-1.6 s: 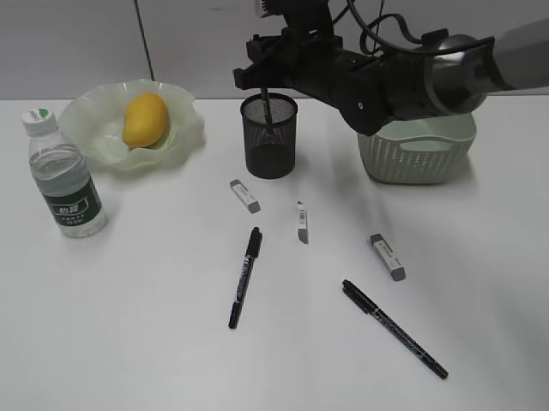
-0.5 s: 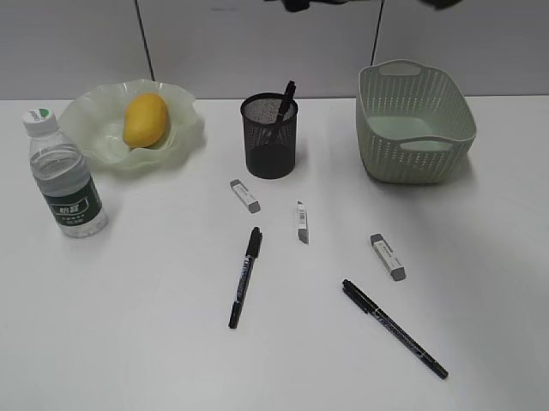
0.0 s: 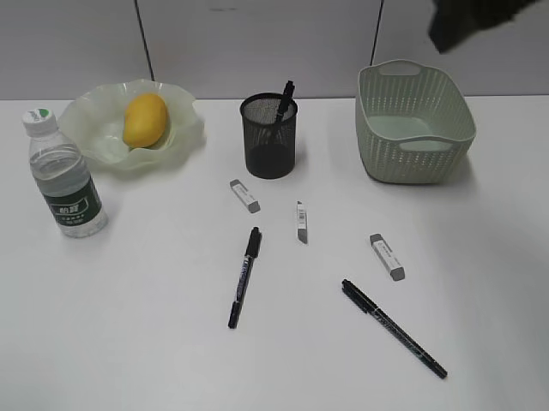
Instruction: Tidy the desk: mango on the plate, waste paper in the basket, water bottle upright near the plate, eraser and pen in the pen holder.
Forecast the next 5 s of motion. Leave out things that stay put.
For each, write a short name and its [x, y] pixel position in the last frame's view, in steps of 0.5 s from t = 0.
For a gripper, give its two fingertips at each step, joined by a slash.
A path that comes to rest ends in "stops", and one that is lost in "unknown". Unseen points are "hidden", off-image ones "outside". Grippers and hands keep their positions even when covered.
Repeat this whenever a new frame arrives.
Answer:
black marker pen: [244, 277] [244, 277] [244, 277] [244, 277] [244, 277] [244, 277] [244, 277] [235, 276] [254, 206] [288, 98] [307, 22]
robot's left gripper: outside outside [55, 203]/[94, 210] [174, 198]/[209, 205] [213, 211]/[247, 217] [236, 216]/[267, 220] [235, 236]/[265, 242] [241, 241]/[267, 246] [244, 203]/[253, 205] outside outside
robot's right gripper: [449, 38]/[494, 17] outside outside outside stops

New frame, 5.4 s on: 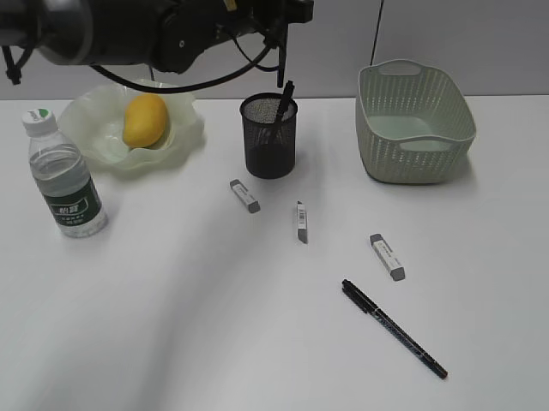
black marker pen: [283, 42] [271, 104] [267, 122] [275, 122] stops
black marker pen: [395, 329] [395, 329] [395, 329] [395, 329] [395, 329] [395, 329] [395, 329] [395, 329] [395, 329] [392, 324] [363, 253]
robot's left gripper: outside [275, 44]/[283, 45] [258, 58]/[286, 64] [216, 16]/[260, 29] outside/[42, 40] outside stops
robot's right gripper: outside outside outside outside outside [511, 154]/outside [401, 245]/[432, 223] [359, 289]/[380, 270] [346, 295]/[365, 276] [352, 309]/[368, 293] [340, 244]/[349, 238]

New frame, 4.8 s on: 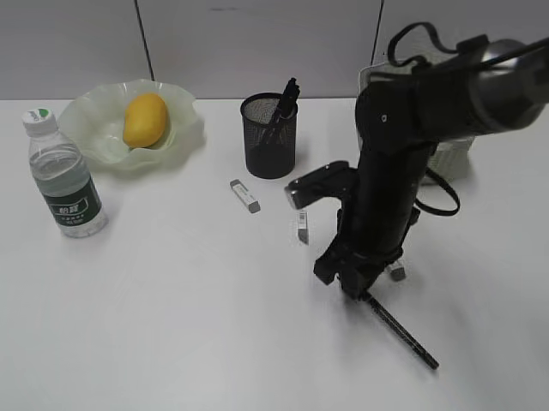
black marker pen: [390, 321] [306, 111] [277, 45] [265, 119] stops
robot's left gripper: outside outside outside outside outside outside outside outside outside outside [80, 123]/[118, 135]
robot's right gripper: [352, 293]/[359, 287] [292, 59]/[303, 56] outside [257, 58]/[266, 55] [242, 65]/[280, 51] [264, 9]/outside [406, 124]/[448, 103] outside outside stops

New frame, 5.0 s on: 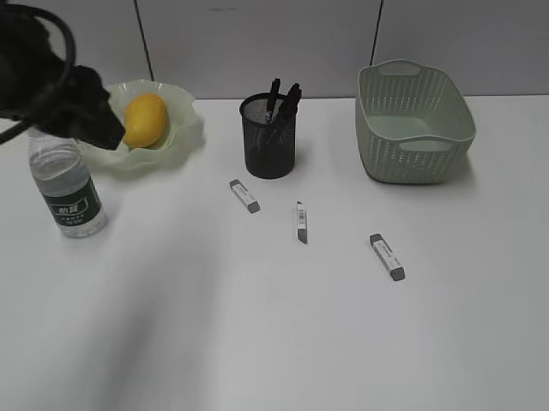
grey and white eraser: [244, 196] [244, 196] [244, 196] [244, 196] [244, 196] [233, 197] [214, 121] [236, 57] [258, 84] [261, 116] [260, 133]
robot's left gripper: [71, 126]/[110, 137] [165, 146]/[199, 148] [219, 186]/[250, 177] [236, 201]/[261, 189] [236, 205]/[259, 193] [228, 205]/[238, 201] [204, 113]/[214, 111] [247, 43]/[257, 39] [263, 77]/[274, 74] [254, 103]/[274, 99] [231, 57]/[274, 54]

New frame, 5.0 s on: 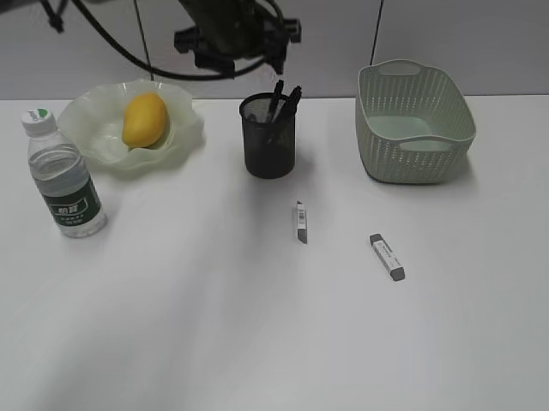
grey and white eraser: [388, 257] [388, 257] [388, 257] [388, 257] [388, 257] [388, 257] [390, 257] [388, 228] [309, 57] [289, 68] [280, 121]
robot's left gripper: [235, 68]/[278, 64] outside outside outside stops
robot's right gripper: outside outside outside [457, 127]/[508, 119] [383, 212]/[421, 203] [376, 239]/[409, 230] [371, 253]/[396, 242] [379, 237]/[389, 233] [300, 30]/[312, 30] [255, 59]/[266, 57] [255, 89]/[267, 85]

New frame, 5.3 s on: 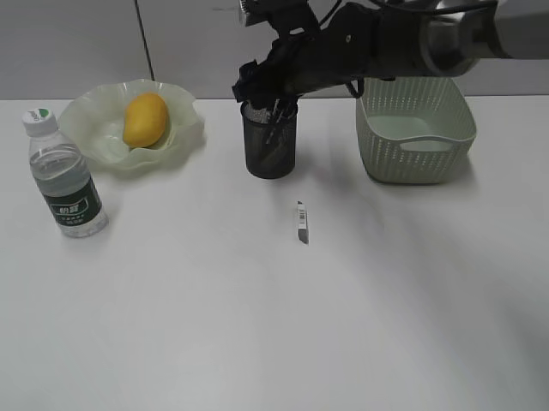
grey eraser with barcode: [302, 222] [302, 222] [302, 222] [302, 222] [302, 222] [302, 222] [302, 222] [300, 222] [298, 222] [297, 141] [297, 52]
robot's left gripper: outside outside outside outside [87, 122]/[122, 130] [267, 140]/[298, 138] [294, 167]/[320, 165] [283, 204]/[308, 200] [286, 217]/[308, 214] [287, 174]/[294, 174] [298, 33]/[305, 32]
robot's right gripper: [243, 89]/[277, 75] [263, 39]/[299, 21] [391, 88]/[433, 69] outside outside stops

